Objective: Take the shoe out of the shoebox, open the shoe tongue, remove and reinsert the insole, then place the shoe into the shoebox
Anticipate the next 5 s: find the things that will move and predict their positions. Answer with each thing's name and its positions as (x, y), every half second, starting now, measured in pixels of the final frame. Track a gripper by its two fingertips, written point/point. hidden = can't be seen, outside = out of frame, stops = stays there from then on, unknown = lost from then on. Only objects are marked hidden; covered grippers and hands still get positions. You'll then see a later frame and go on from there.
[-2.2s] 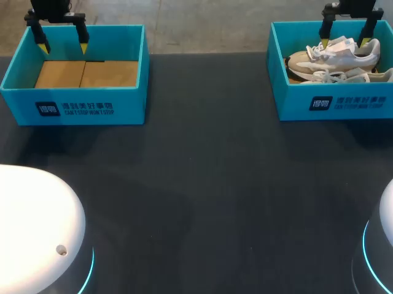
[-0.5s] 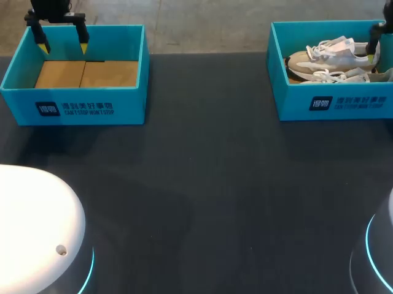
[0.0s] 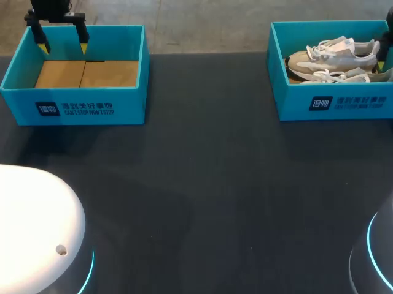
white sneaker: (346, 85) (346, 85) (346, 85) (346, 85) (346, 84) (346, 75) (348, 64) (352, 46) (350, 36) (349, 35) (346, 38)
robot's right gripper: (382, 69)/outside (386, 75)/outside (386, 80)/outside (381, 89)/outside (386, 92)/outside (387, 85)/(391, 84) outside outside outside stops

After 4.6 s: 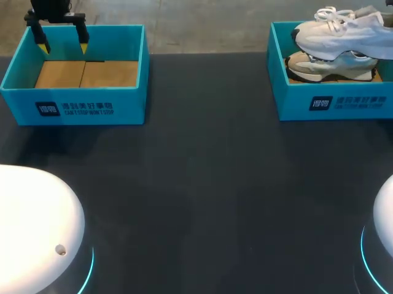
white sneaker: (349, 35) (345, 39) (341, 44) (326, 61) (302, 89) (278, 117) (255, 148) (242, 156) (231, 167) (229, 177) (227, 186)
robot's right gripper: outside outside outside (384, 57)/(389, 56) (360, 84)/(365, 84) (338, 113)/(343, 113) (319, 143)/(324, 142) (305, 151)/(310, 151) (291, 162)/(296, 162) (284, 181)/(288, 180) (284, 186)/(289, 186)

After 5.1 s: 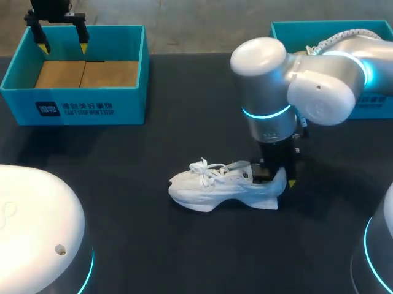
robot's right gripper: (284, 186)/(288, 185) (268, 181)/(296, 180) (263, 168)/(299, 166) (263, 163)/(294, 152) (271, 174)/(289, 152) (281, 179)/(282, 151) (283, 179)/(283, 152) (290, 173)/(288, 145) (312, 172)/(307, 143) (332, 175)/(324, 146) (340, 182)/(332, 152)

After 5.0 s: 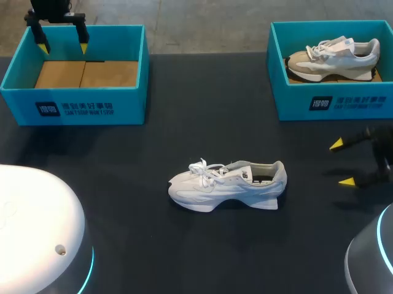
robot's right gripper: (340, 182)/(332, 152) (337, 185)/(330, 156) (337, 184)/(330, 156) (334, 184)/(328, 156) (325, 194)/(320, 165) (303, 203)/(299, 174) (286, 202)/(283, 174) (273, 202)/(269, 175) (264, 201)/(260, 174) (263, 197)/(258, 175) (262, 197)/(258, 175)

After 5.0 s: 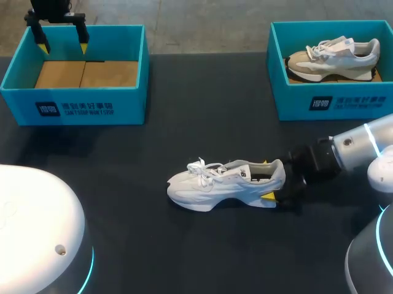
robot's left gripper: (51, 52)/(83, 51) (51, 52)/(83, 51) (51, 52)/(83, 51) (51, 52)/(83, 51) (57, 59)/(89, 58) (78, 64)/(111, 62) (97, 71)/(131, 67) (125, 83)/(159, 78) (149, 99)/(183, 95) (181, 115)/(216, 116) (197, 131)/(232, 135)

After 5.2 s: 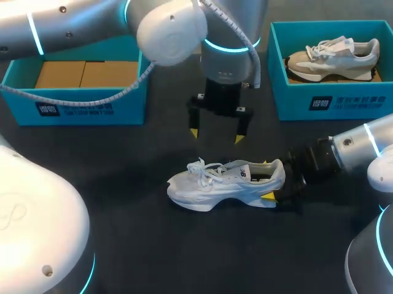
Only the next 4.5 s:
robot's left gripper: (199, 135)/(233, 139) (200, 134)/(235, 139) (212, 147)/(247, 153) (221, 156)/(254, 164) (222, 162)/(253, 171) (214, 166)/(245, 176) (197, 165)/(229, 173) (202, 170)/(215, 172) (186, 171)/(188, 171) (173, 177)/(175, 177)

